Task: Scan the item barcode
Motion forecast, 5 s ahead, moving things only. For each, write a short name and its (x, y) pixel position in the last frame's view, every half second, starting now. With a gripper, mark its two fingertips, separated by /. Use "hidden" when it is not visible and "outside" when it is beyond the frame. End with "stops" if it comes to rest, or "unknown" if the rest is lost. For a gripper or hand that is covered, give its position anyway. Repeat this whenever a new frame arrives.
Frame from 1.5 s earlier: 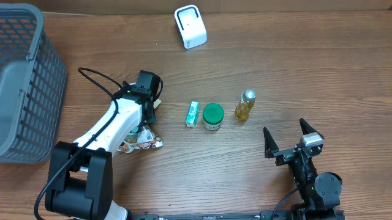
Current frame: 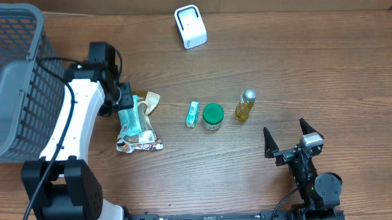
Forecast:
teal wipes packet: (129, 116) (130, 116) (131, 116) (131, 116) (132, 116) (131, 111) (138, 102) (149, 107) (146, 103) (162, 90) (151, 106)
brown and cream snack pouch: (139, 121) (139, 121) (139, 121) (140, 121) (140, 120) (141, 120) (141, 120) (142, 120) (142, 120) (142, 120) (125, 129)
robot's left gripper: (116, 109)/(129, 105) (130, 118)/(138, 116) (135, 119)/(135, 119) (137, 118)/(137, 118) (133, 120)/(141, 117) (134, 119)/(135, 118) (146, 102)/(146, 102) (152, 114)/(153, 114) (147, 97)/(147, 97) (166, 92)/(166, 92) (154, 108)/(154, 108)

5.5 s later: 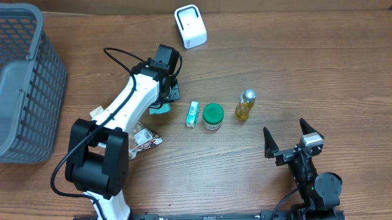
brown and cream snack pouch: (125, 129) (125, 129) (125, 129) (126, 120) stops
robot's left gripper: (161, 97)/(167, 96) (139, 96)/(160, 91) (128, 125)/(138, 120) (132, 113)/(136, 113) (117, 108)/(144, 109) (80, 65)/(116, 57) (36, 79)/(70, 64) stops
robot's right gripper: (267, 129)/(299, 120) (267, 129)/(299, 120) (267, 129)/(299, 120) (267, 129)/(299, 120) (267, 129)/(299, 120) (267, 129)/(299, 120) (267, 129)/(299, 120) (267, 129)/(299, 120) (267, 129)/(299, 120) (267, 128)/(299, 119) (261, 134)/(291, 123)

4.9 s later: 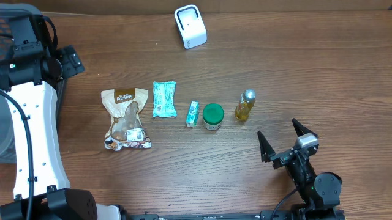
robot's right gripper: (261, 133)/(291, 121) (282, 125)/(318, 116) (279, 105)/(315, 103) (256, 85)/(280, 91) (241, 83)/(269, 88) (232, 93)/(262, 96) (234, 94)/(263, 98) (234, 94)/(262, 98) (234, 97)/(257, 99) (237, 100)/(257, 102) (240, 101)/(256, 102)

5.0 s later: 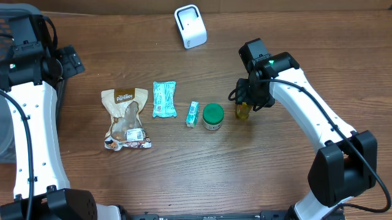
yellow bottle with silver cap: (246, 105) (246, 105) (246, 105) (246, 105) (246, 105) (246, 97) (241, 85) (221, 95) (216, 101) (216, 107) (215, 105)
robot's right gripper: (240, 101)/(256, 102) (241, 101)/(256, 103) (240, 100)/(256, 102) (241, 102)/(255, 103) (241, 102)/(256, 104) (243, 104)/(252, 105) (243, 82)/(251, 84) (232, 96)/(236, 98) (230, 101)/(234, 103) stops

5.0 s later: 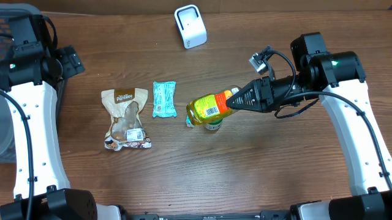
yellow bottle with silver cap: (215, 106) (221, 86) (223, 29) (206, 7) (199, 5) stops
robot's right gripper: (230, 104)/(233, 105) (232, 85)/(237, 85) (244, 12)/(254, 10) (199, 22)/(206, 15) (198, 13)/(205, 8) (196, 14)/(203, 9) (194, 18)/(201, 12) (192, 18)/(199, 13) (196, 18)/(203, 14) (196, 21)/(203, 16) (198, 18)/(206, 13)

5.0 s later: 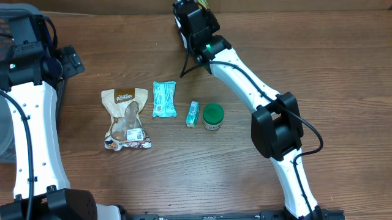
yellow bottle with silver cap: (198, 5) (205, 4) (256, 4) (329, 56) (333, 88) (327, 91) stops
robot's right gripper: (198, 18)/(206, 13) (200, 20)/(207, 15) (259, 10)/(269, 8) (338, 58)/(347, 63) (337, 79)/(346, 84) (318, 86)/(340, 96) (330, 50)/(361, 67) (235, 62)/(268, 68) (213, 82)/(245, 87) (207, 98)/(236, 104) (197, 105)/(224, 110)

